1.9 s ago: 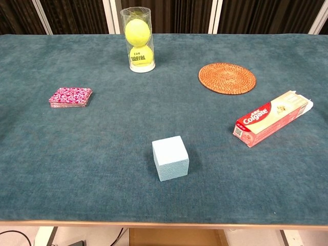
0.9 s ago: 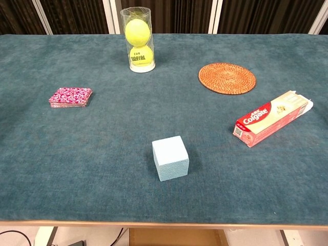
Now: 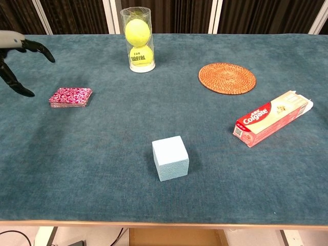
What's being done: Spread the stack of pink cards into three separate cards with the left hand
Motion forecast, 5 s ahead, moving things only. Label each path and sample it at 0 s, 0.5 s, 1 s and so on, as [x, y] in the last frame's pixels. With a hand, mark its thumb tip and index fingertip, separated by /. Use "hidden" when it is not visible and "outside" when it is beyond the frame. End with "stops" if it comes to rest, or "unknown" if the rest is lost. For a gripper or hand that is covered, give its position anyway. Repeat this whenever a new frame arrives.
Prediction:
pink patterned card: [71, 95] [71, 95] [71, 95] [71, 95] [71, 95] [71, 95] [71, 95] [71, 94] [66, 94] [48, 104] [44, 118]
left robot hand: [34, 95]/[54, 61] [50, 103]/[68, 73] [61, 107]/[77, 84] [67, 108]/[80, 88] [67, 106]/[80, 88] [68, 106]/[80, 88] [69, 105]/[81, 87] [69, 104]/[81, 86] [64, 104]/[77, 85] [44, 116]/[60, 94] [38, 131]/[56, 109]

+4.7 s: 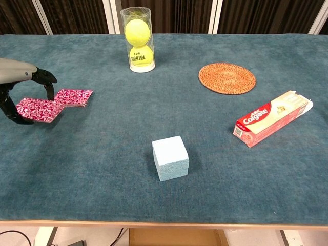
pink patterned card: [39, 110] [47, 124] [45, 129] stops
pink patterned card: [72, 97] [72, 97] [72, 97] [72, 97] [72, 97] [72, 97] [72, 97] [71, 97] [71, 96] [68, 92] [65, 82]
left robot hand: [33, 122]/[51, 100] [41, 136]/[59, 115] [37, 140]/[62, 113] [43, 100]/[62, 72] [58, 102]/[75, 78] [68, 105]/[82, 85] [71, 107]/[83, 90] [73, 107]/[83, 91] [72, 105]/[82, 90] [69, 99]/[80, 85] [66, 89]/[77, 75]

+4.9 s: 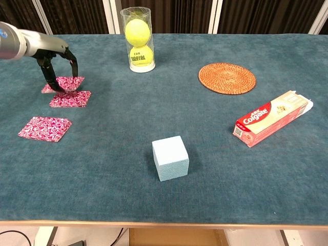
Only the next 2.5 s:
pink patterned card: [63, 85] [72, 70] [82, 75] [85, 78] stops
left robot hand: [65, 92]/[75, 78] [74, 77]/[83, 63] [84, 82]/[92, 69] [87, 82]/[99, 66] outside outside

